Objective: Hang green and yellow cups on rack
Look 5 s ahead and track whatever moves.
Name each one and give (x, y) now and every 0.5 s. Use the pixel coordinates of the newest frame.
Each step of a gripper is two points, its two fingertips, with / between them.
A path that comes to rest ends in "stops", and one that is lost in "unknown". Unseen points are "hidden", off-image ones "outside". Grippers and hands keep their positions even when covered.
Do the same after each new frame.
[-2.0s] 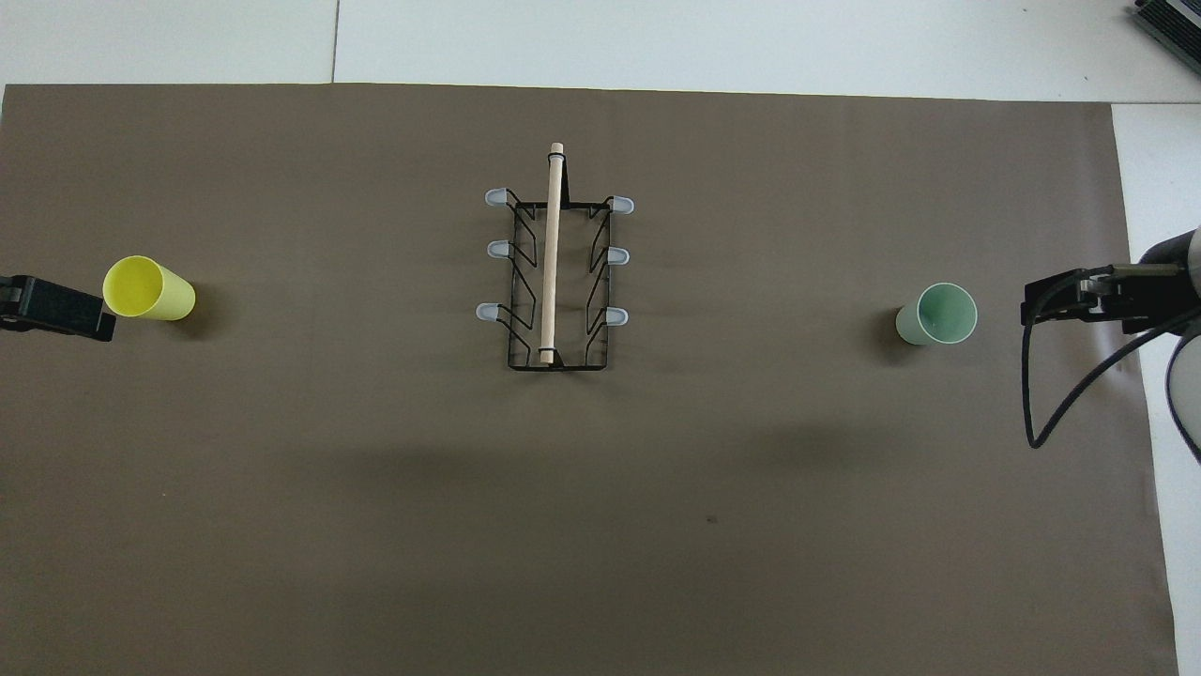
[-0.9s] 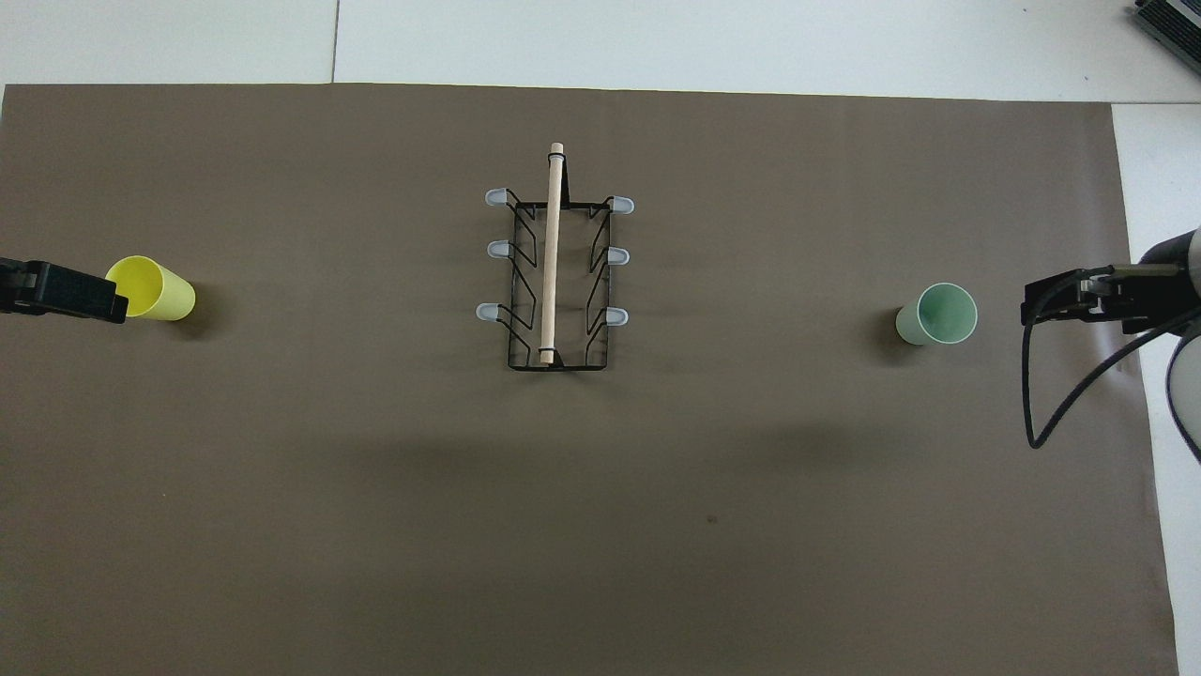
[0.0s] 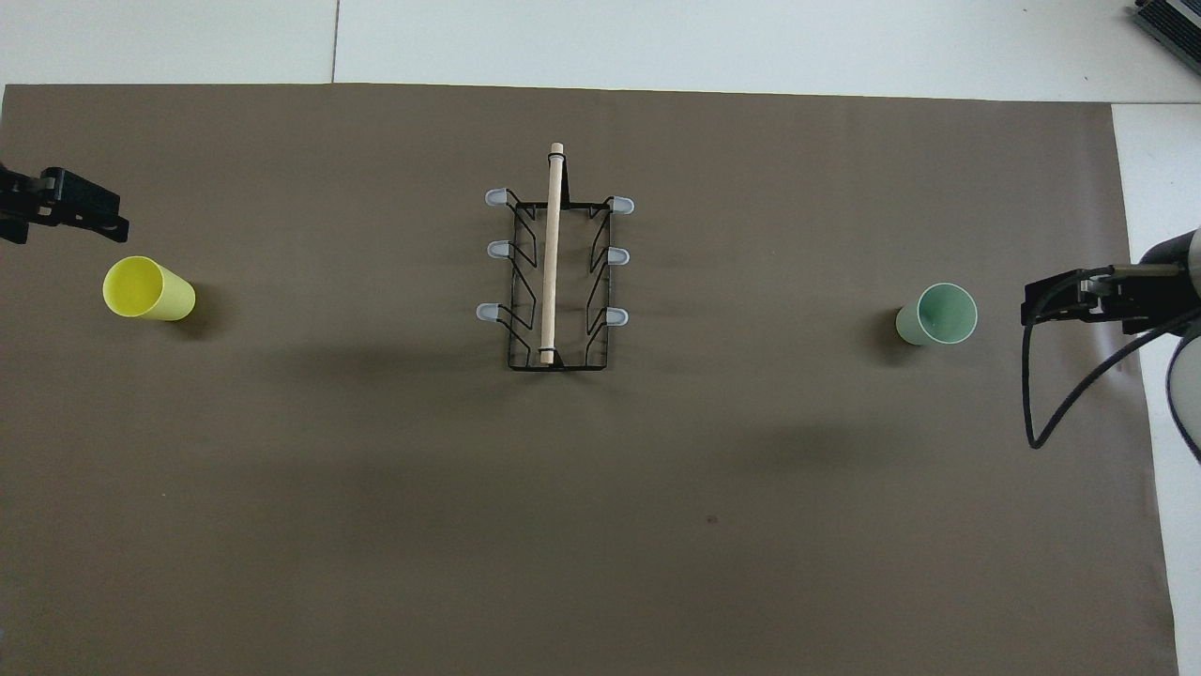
yellow cup: (148, 289) (148, 289) (148, 289) (148, 289) (148, 289) (148, 289) (148, 289) (149, 289) (151, 288) (158, 290) (136, 261)
robot's left gripper: (115, 228)/(21, 230) (108, 196)/(17, 201) (66, 187)/outside (70, 198)/(7, 238) (59, 232)/(33, 296) (66, 237)/(67, 306) (86, 270)/(103, 333) (141, 276)/(164, 335) (155, 270)/(181, 324) (173, 269)/(196, 317) (155, 240)/(178, 282)
robot's right gripper: (1125, 321)/(1029, 314) (1125, 321)/(1029, 314) (1117, 321)/(1022, 314) (1088, 322)/(997, 315) (1087, 324)/(996, 319) (1087, 326)/(997, 320) (1086, 326)/(996, 321) (1090, 332)/(999, 327) (1063, 313)/(974, 311) (986, 261)/(910, 267) (931, 269)/(869, 306)

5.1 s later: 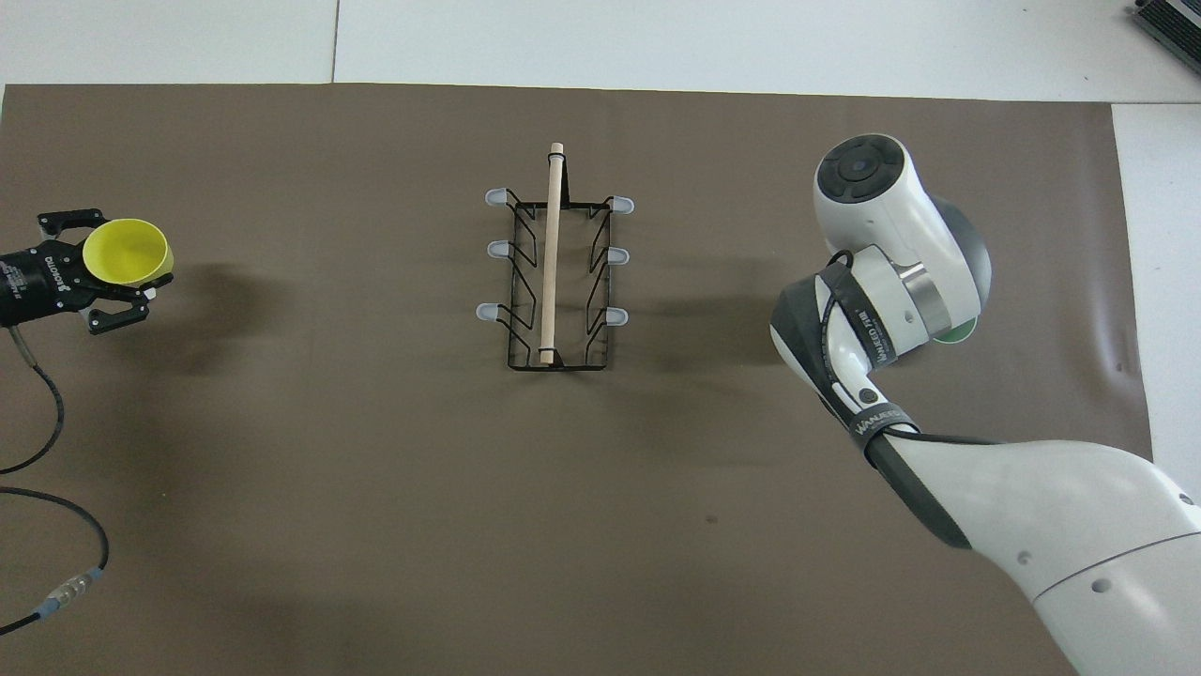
yellow cup: (128, 252) (103, 224) (116, 215) (171, 216) (275, 221) (390, 227) (428, 252) (435, 261) (445, 276) (463, 295) (488, 311)
pale green cup: (936, 314) (936, 314) (936, 314) (942, 309) (933, 302) (912, 297) (865, 287) (813, 258) (766, 211) (749, 184) (745, 195)
robot's left gripper: (147, 229)/(170, 273) (120, 196)/(132, 249) (127, 179)/(125, 235) (178, 183)/(154, 236) (290, 165)/(254, 210) (384, 185)/(340, 220) (435, 216)/(387, 249) (444, 219)/(396, 251) (462, 239)/(417, 269) (471, 255)/(430, 287) (483, 251)/(437, 289)
robot's right gripper: (913, 271)/(861, 317) (914, 291)/(900, 353) (924, 285)/(925, 349) (941, 282)/(944, 330) (934, 263)/(936, 313) (905, 269)/(897, 319) (888, 266)/(867, 316) (828, 248)/(797, 290) (787, 192)/(746, 224) (748, 167)/(716, 196) (745, 177)/(717, 203)

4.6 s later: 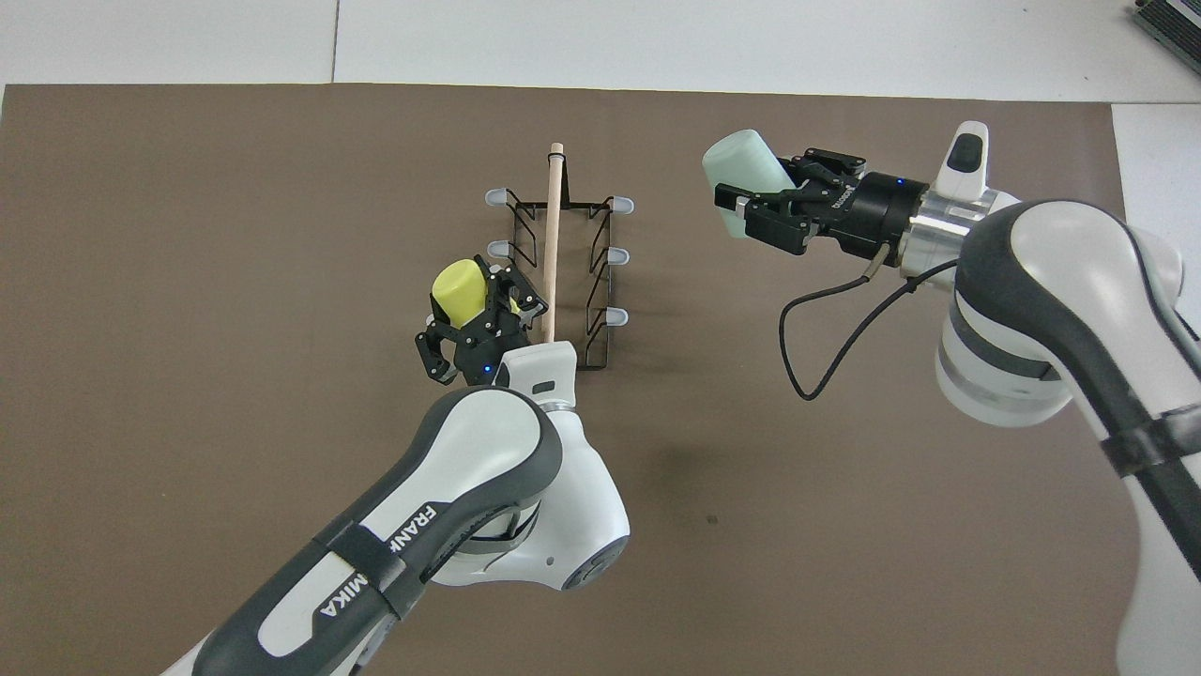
yellow cup: (467, 299) (493, 314) hidden hidden (503, 317) stops
pale green cup: (749, 182) (744, 198) (710, 221) (668, 245) (627, 269) (608, 282) (606, 292) (607, 304) (606, 319) (604, 327) (604, 329)
robot's left gripper: (475, 257)/(434, 290) (489, 246)/(436, 290) (490, 250)/(425, 298) (449, 244)/(369, 273) (321, 229)/(229, 239) (201, 264)/(99, 254) (123, 307)/(18, 292) (123, 327)/(18, 312) (129, 318)/(26, 305) (139, 311)/(38, 299) (140, 312)/(39, 299)
robot's right gripper: (750, 165)/(719, 194) (742, 180)/(714, 206) (716, 200)/(693, 227) (665, 220)/(638, 254) (624, 247)/(592, 291) (608, 258)/(576, 301) (608, 269)/(577, 311) (624, 269)/(582, 324) (647, 250)/(599, 305) (675, 240)/(621, 295) (766, 213)/(720, 279)

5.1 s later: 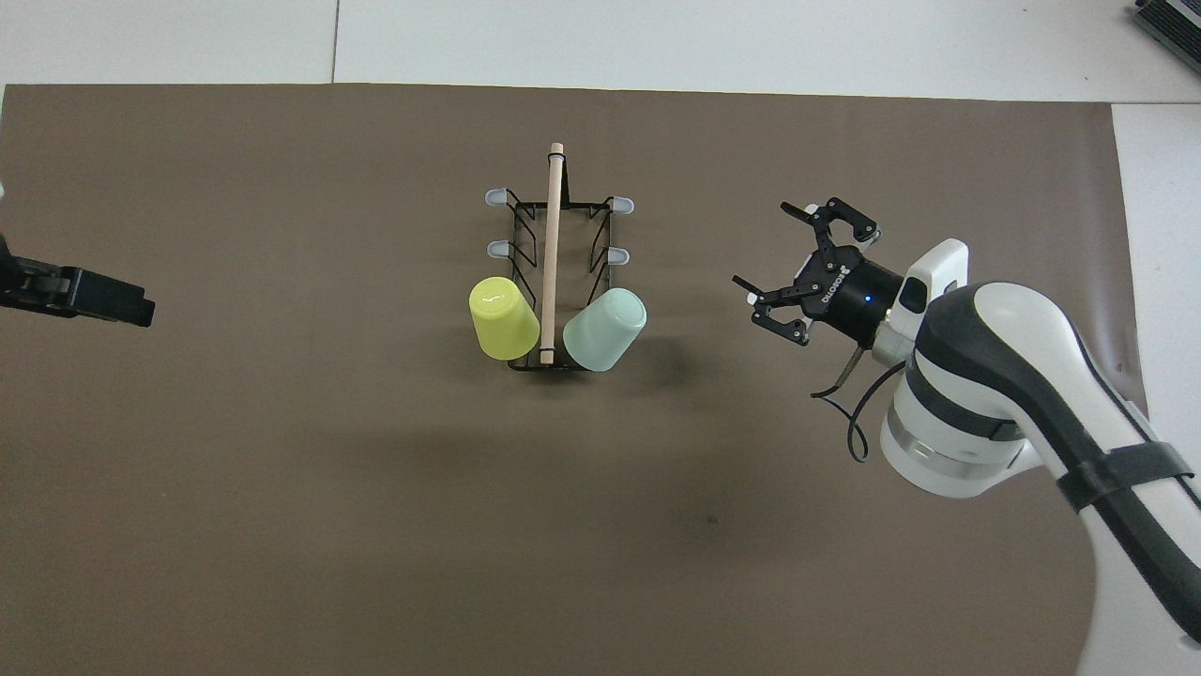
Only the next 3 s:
robot's right gripper: (781, 210)/(738, 277) (866, 209)/(835, 278) (963, 204)/(936, 278) (1054, 212)/(996, 281) (1059, 261)/(968, 286) (1125, 319)/(1022, 320) (1155, 334)/(1052, 329)

